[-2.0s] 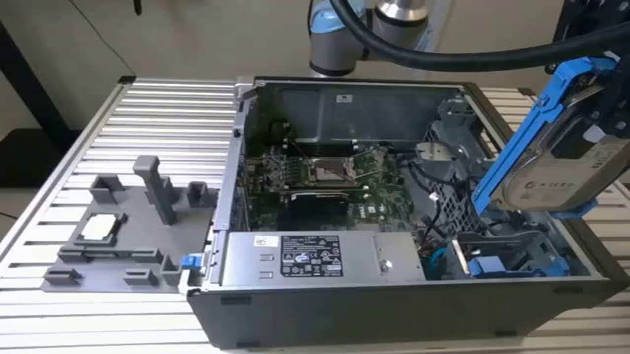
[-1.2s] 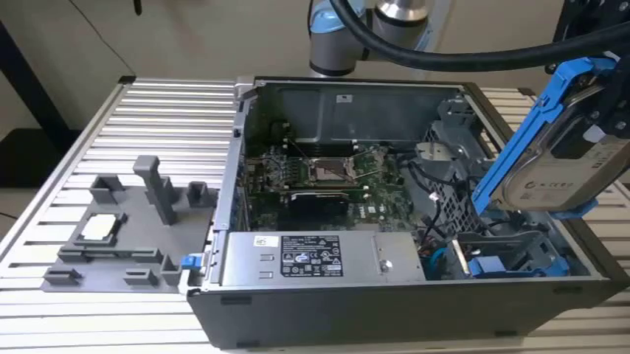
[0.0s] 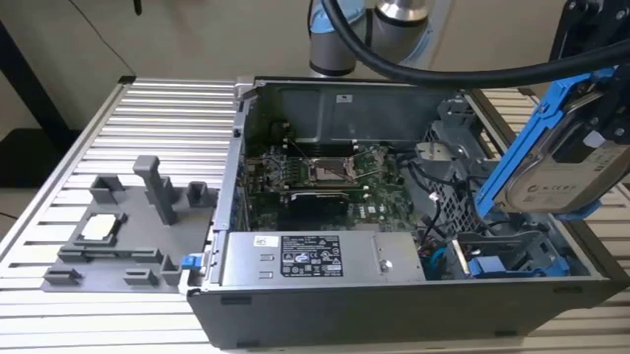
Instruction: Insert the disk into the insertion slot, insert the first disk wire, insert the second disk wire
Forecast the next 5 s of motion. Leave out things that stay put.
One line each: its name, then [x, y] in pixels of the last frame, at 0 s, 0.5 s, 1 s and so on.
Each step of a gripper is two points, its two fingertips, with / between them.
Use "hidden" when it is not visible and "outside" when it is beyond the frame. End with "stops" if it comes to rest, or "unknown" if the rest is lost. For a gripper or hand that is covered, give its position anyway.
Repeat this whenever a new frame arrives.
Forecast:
hard disk in blue caddy: [569, 148] [566, 150] [564, 155] [562, 157] [561, 160] [560, 164] [558, 167] [557, 171] [555, 174] [554, 178] [552, 182]
gripper: [549, 141]/[565, 159] [545, 144]/[560, 162] [542, 148]/[557, 166] [541, 150]/[555, 169] [540, 153]/[555, 171] [539, 156]/[553, 175] [535, 161]/[549, 179] [534, 164]/[547, 182] [534, 167]/[547, 185] [531, 171]/[544, 189] [529, 175]/[542, 194]

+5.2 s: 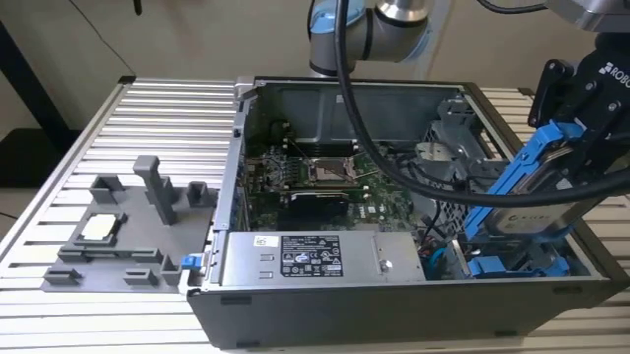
hard disk in blue caddy: [551, 184] [550, 187] [548, 192] [546, 196] [544, 200] [542, 202] [540, 204] [537, 207] [533, 213] [528, 218] [524, 223]
gripper: [529, 177]/[541, 195] [528, 181]/[540, 199] [527, 186]/[539, 204] [527, 190]/[540, 209] [525, 193]/[537, 212] [523, 194]/[536, 213] [521, 196]/[533, 215] [518, 199]/[529, 218] [514, 203]/[525, 221] [510, 208]/[521, 226] [506, 213]/[516, 231]

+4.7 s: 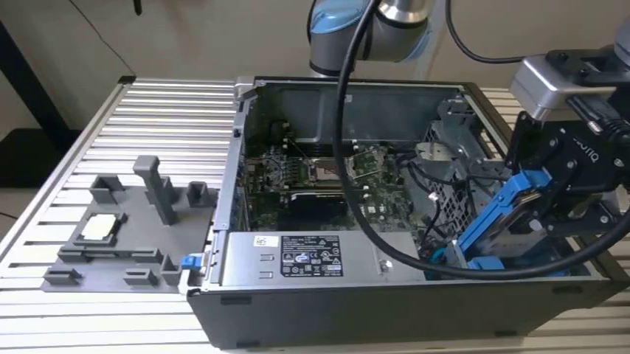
hard disk in blue caddy: [527, 220] [522, 225] [520, 229] [518, 231] [518, 231] [514, 235] [506, 244] [490, 262] [483, 269] stops
gripper: [508, 210]/[519, 228] [504, 215]/[515, 233] [501, 220]/[511, 237] [500, 221]/[510, 239] [499, 221]/[510, 239] [499, 219]/[511, 240] [498, 218]/[512, 242] [498, 217]/[512, 243] [498, 212]/[515, 243] [507, 201]/[526, 232] [516, 189]/[536, 220]

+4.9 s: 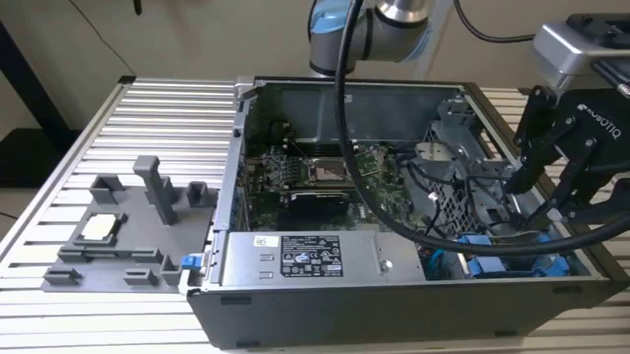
gripper: [515, 190]/[535, 222] [521, 187]/[541, 219] [533, 185]/[555, 216] [543, 182]/[566, 213] [542, 181]/[565, 212] [534, 175]/[555, 204] [525, 171]/[546, 200] [517, 169]/[538, 196] stops

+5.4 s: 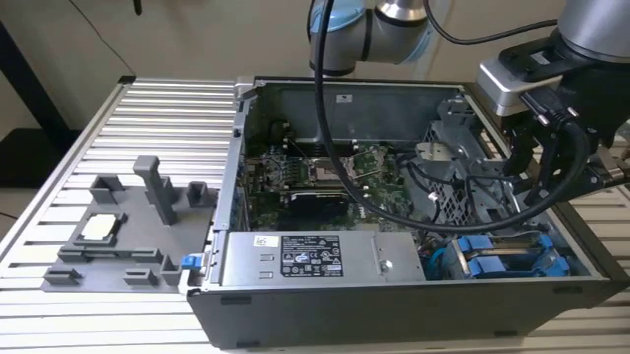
gripper: [512, 172]/[533, 199] [513, 172]/[534, 199] [513, 172]/[534, 199] [513, 172]/[534, 199] [517, 179]/[529, 193] [520, 183]/[525, 189] [520, 183]/[525, 189] [521, 183]/[526, 189] [525, 187]/[530, 193] [527, 192]/[532, 199] [522, 194]/[527, 201]

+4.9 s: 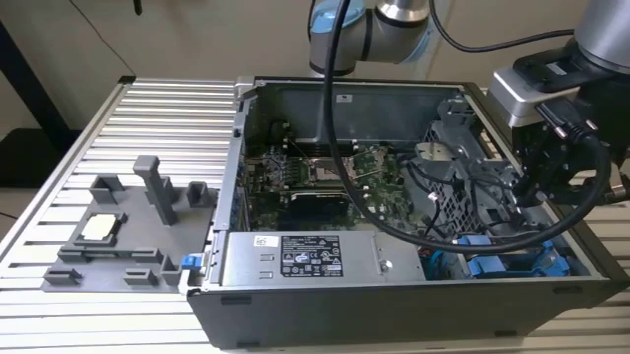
gripper: [523, 194]/[528, 200] [520, 195]/[525, 202] [523, 197]/[528, 204] [526, 199]/[531, 206] [528, 201]/[533, 207] [529, 201]/[534, 208] [528, 203]/[533, 209] [529, 205]/[533, 211] [530, 206]/[534, 213] [530, 207]/[534, 214] [529, 212]/[533, 218]

